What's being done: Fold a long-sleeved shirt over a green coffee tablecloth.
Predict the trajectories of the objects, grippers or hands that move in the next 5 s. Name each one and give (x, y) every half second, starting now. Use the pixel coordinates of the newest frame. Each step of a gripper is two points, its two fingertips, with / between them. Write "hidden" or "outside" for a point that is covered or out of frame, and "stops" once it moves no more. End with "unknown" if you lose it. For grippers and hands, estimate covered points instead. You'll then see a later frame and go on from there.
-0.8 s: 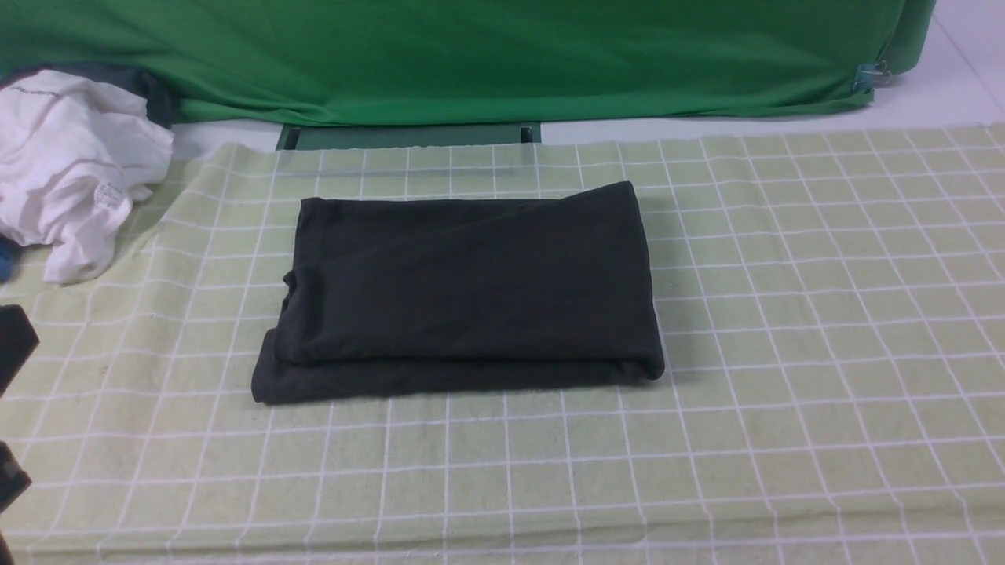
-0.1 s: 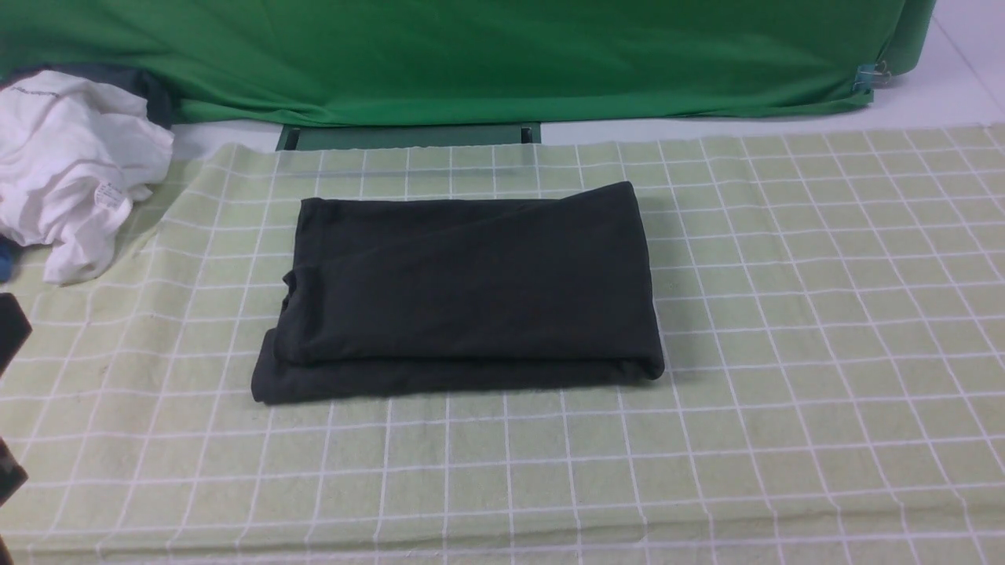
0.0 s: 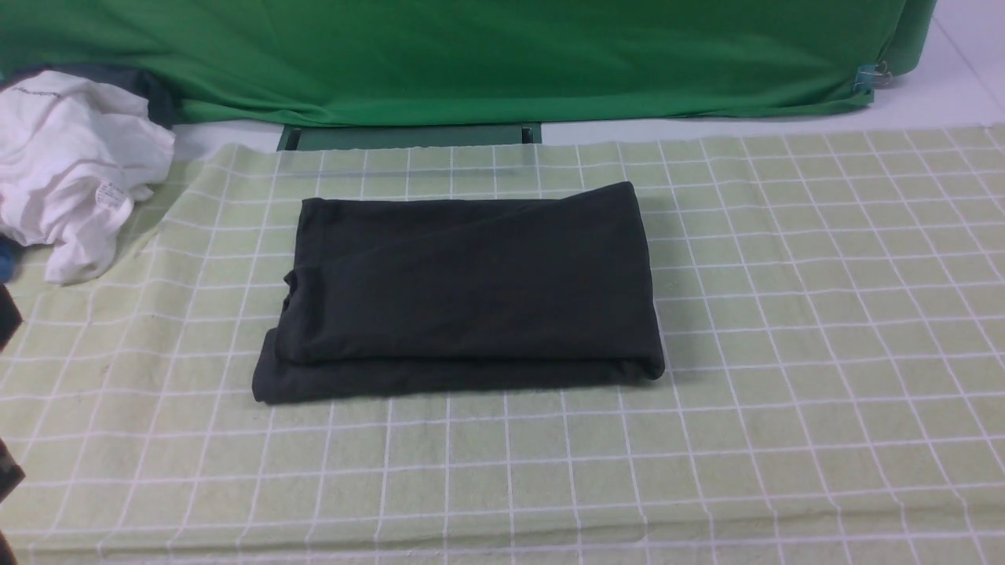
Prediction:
robot's left gripper: outside outside (40, 475)/(42, 475) (39, 475)/(42, 475) (32, 475)/(34, 476) stops

